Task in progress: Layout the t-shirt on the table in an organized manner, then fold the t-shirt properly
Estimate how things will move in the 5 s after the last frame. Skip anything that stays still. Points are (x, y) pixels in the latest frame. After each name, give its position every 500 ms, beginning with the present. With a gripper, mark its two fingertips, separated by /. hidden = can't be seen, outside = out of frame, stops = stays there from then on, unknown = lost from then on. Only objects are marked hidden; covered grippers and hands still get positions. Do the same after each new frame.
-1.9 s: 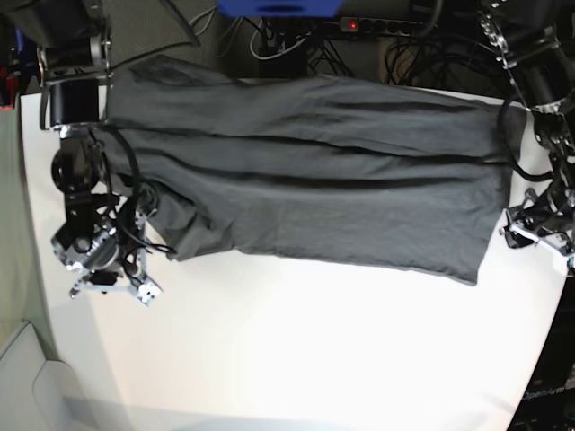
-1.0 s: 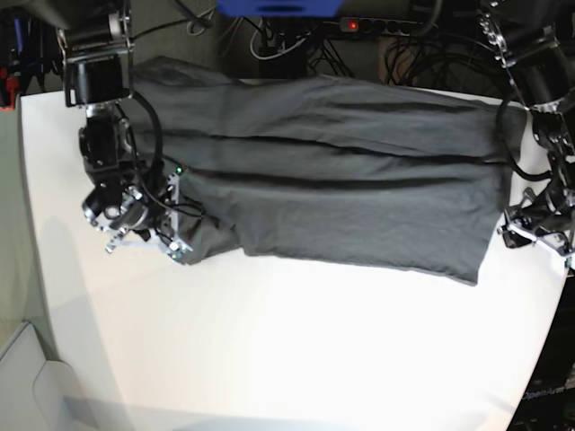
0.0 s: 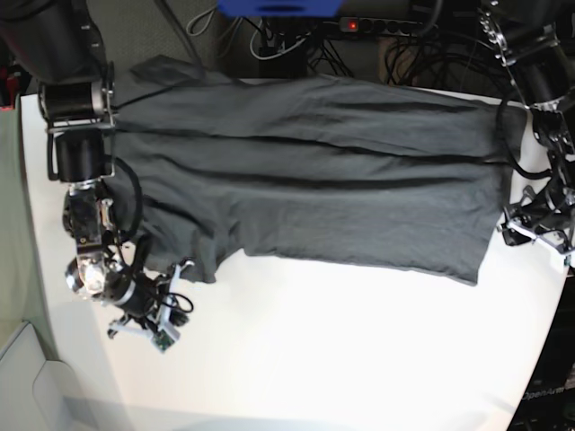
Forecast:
dark gray t-shirt: (305, 175) (305, 175) (305, 176) (304, 179) (303, 181) (303, 184) (300, 191) (295, 203) (295, 203) (295, 203) (293, 208)
robot's left gripper: (528, 234)/(507, 241) (511, 259)/(488, 264) (471, 263)/(449, 267) (480, 280)/(460, 288) (477, 329)/(454, 332) (472, 258)/(449, 260) (472, 261)/(450, 265) (447, 314)/(424, 318) (456, 308)/(432, 309) (449, 286)/(426, 289) (465, 323)/(442, 331)
robot's right gripper: (187, 314)/(186, 315) (197, 263)/(196, 264) (191, 254)/(189, 255) (182, 288)/(180, 289) (162, 310)/(161, 310) (182, 250)/(180, 251) (178, 258)/(177, 259) (171, 287)/(169, 288) (168, 276)/(166, 277) (184, 266)/(183, 267) (160, 300)/(159, 300)

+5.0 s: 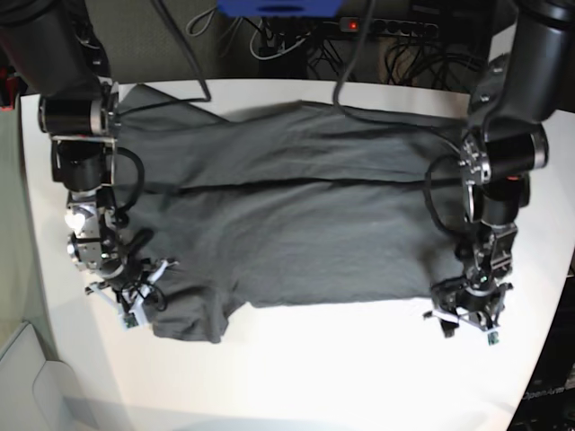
dark gray t-shirt: (293, 208) (293, 208) (293, 208) (290, 234) (288, 245) (288, 245) (288, 245) (290, 243) (292, 241) stops
robot's left gripper: (465, 323)/(442, 331) (464, 311)/(438, 313) (452, 220)/(426, 219) (447, 256)/(423, 259) (445, 255)/(420, 257) (495, 232)/(466, 235) (508, 184)/(466, 189) (509, 185)/(469, 192) (495, 189)/(484, 191) (488, 189)/(487, 189) (487, 179)/(485, 179)
robot's right gripper: (160, 300)/(159, 300) (134, 291)/(132, 291) (157, 237)/(156, 238) (157, 246)/(156, 247) (121, 295)/(120, 295) (135, 216)/(111, 227) (124, 181)/(96, 192) (125, 173)/(97, 185) (135, 162)/(106, 174) (144, 149)/(115, 162) (163, 153)/(133, 170)

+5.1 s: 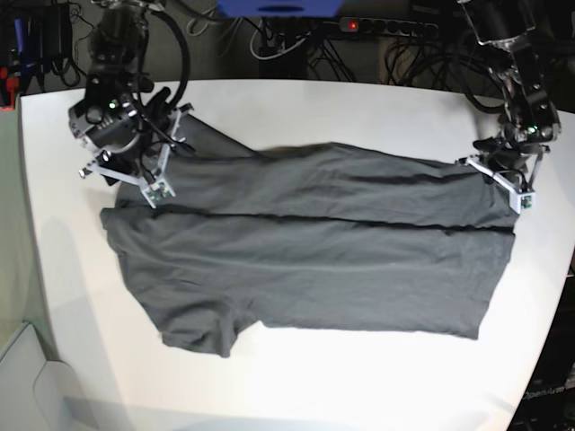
dark gray t-shirt: (295, 236) (296, 235) (297, 237) (294, 241) (290, 254) (290, 263) (286, 255) stops
robot's left gripper: (487, 177)/(485, 178) (487, 172)/(486, 172) (490, 174)/(489, 174) (500, 193)/(498, 193) (514, 242)/(512, 242) (523, 286)/(521, 286) (512, 229)/(510, 229) (497, 197)/(496, 197) (495, 190)/(494, 190) stops
robot's right gripper: (171, 150)/(141, 168) (194, 138)/(167, 156) (179, 157)/(177, 159) (160, 156)/(157, 157) (131, 214)/(128, 215) (95, 292)/(92, 293) (108, 198)/(107, 199) (157, 199)/(153, 202) (221, 214)/(190, 237) (241, 200)/(212, 222) (224, 212)/(223, 213)

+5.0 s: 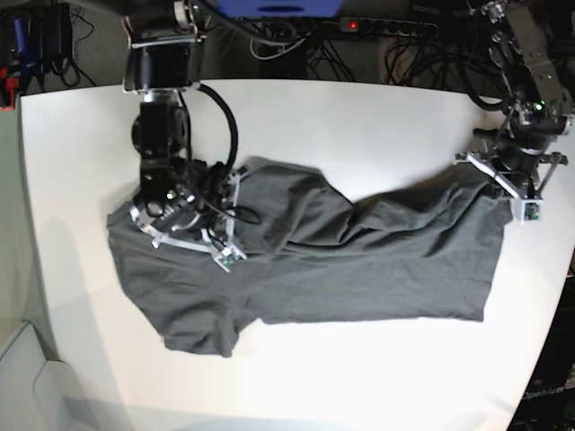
dark gray t-shirt: (289, 253) (292, 239) (296, 219) (297, 208) (298, 204) (299, 201) (301, 200) (301, 200) (301, 200) (304, 203) (305, 205)
robot's left gripper: (496, 192)/(494, 192) (492, 178)/(491, 178) (518, 156)/(517, 156) (522, 154)/(521, 154) (524, 151)/(518, 149) (551, 160)/(521, 151) (475, 240)/(464, 236) (476, 235)/(475, 235) (470, 243)/(470, 243) (464, 271)/(464, 271) (461, 281)/(461, 281)
robot's right gripper: (224, 212)/(223, 213) (190, 163)/(188, 164) (177, 122)/(176, 123) (154, 109)/(153, 110) (146, 103)/(145, 105) (150, 102)/(136, 120) (149, 122)/(146, 126) (140, 129)/(138, 131) (144, 129)/(142, 132) (142, 138)/(140, 141) (147, 202)/(144, 205)

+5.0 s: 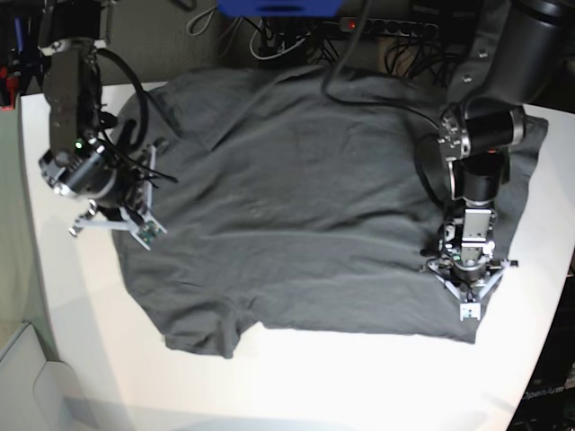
dark gray t-shirt: (305, 205) (305, 207) (304, 222) stops
robot's left gripper: (461, 281)/(461, 281) (461, 276)/(461, 276) (461, 284)/(460, 284) (479, 311)/(479, 311) (481, 282)/(481, 282) (481, 244)/(481, 244) (503, 224)/(503, 224) (498, 200)/(498, 200) (487, 187)/(487, 187) stops
robot's right gripper: (147, 202)/(144, 205) (173, 226)/(170, 228) (159, 256)/(157, 257) (141, 271)/(139, 271) (181, 295)/(178, 296) (226, 273)/(224, 274) (215, 293)/(213, 294) (205, 287)/(202, 288) (177, 233)/(174, 235) (186, 160)/(164, 176) (172, 149)/(150, 164)

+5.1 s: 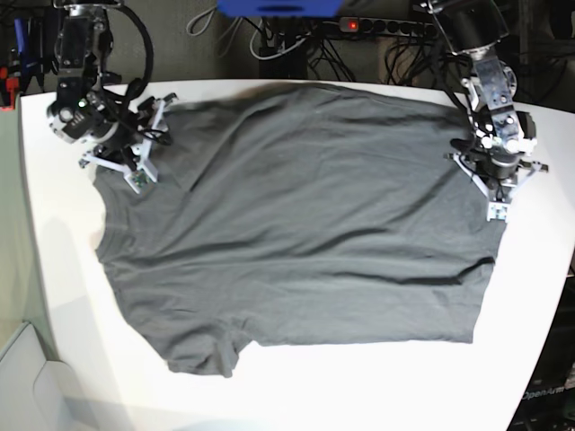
dark gray t-shirt: (301, 224) (297, 219) (293, 215) (289, 211) (287, 208) (289, 211) (291, 217) (293, 228) (294, 236) stops
robot's left gripper: (489, 183)/(488, 183) (488, 183)/(488, 183) (486, 184)/(485, 184) (482, 192)/(482, 192) (482, 192)/(482, 192) (482, 191)/(482, 191) (482, 192)/(482, 192) (478, 195)/(478, 195) (473, 192)/(473, 192) stops
robot's right gripper: (169, 143)/(148, 157) (163, 132)/(159, 135) (159, 126)/(156, 127) (160, 91)/(158, 93) (130, 96)/(108, 113) (132, 171)/(131, 172) (139, 232)/(138, 232) (132, 279)/(131, 280) (116, 250)/(96, 263) (148, 167)/(124, 182) (171, 141)/(147, 155)

